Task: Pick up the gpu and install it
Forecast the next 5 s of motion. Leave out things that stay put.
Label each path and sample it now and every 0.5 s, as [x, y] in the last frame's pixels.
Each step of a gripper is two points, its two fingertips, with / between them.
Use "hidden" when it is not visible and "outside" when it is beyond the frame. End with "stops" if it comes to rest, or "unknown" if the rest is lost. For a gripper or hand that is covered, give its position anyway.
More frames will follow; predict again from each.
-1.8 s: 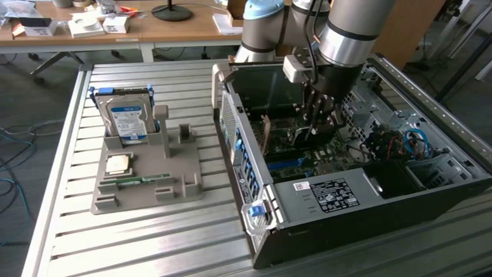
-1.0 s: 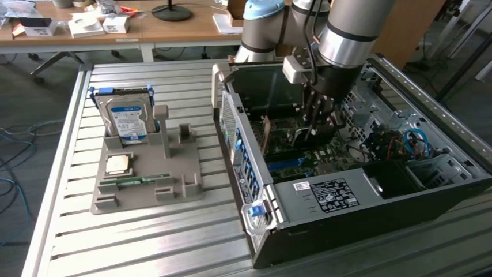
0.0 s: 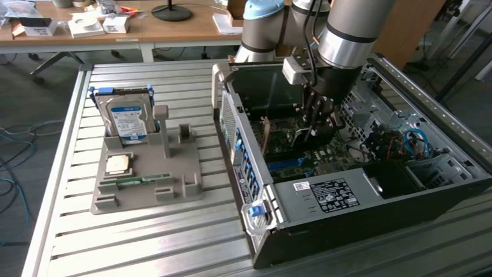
black graphics card with metal bracket: [298, 139] [297, 140] [296, 140] [296, 142] [295, 143] [295, 143] [294, 144] [294, 145] stops
gripper: [307, 139]/[305, 135] [306, 140]/[304, 135] [305, 140]/[304, 136] [305, 142]/[303, 137] [305, 143]/[303, 138] [304, 143]/[303, 139] [304, 144]/[302, 139] [303, 145]/[302, 140] stops

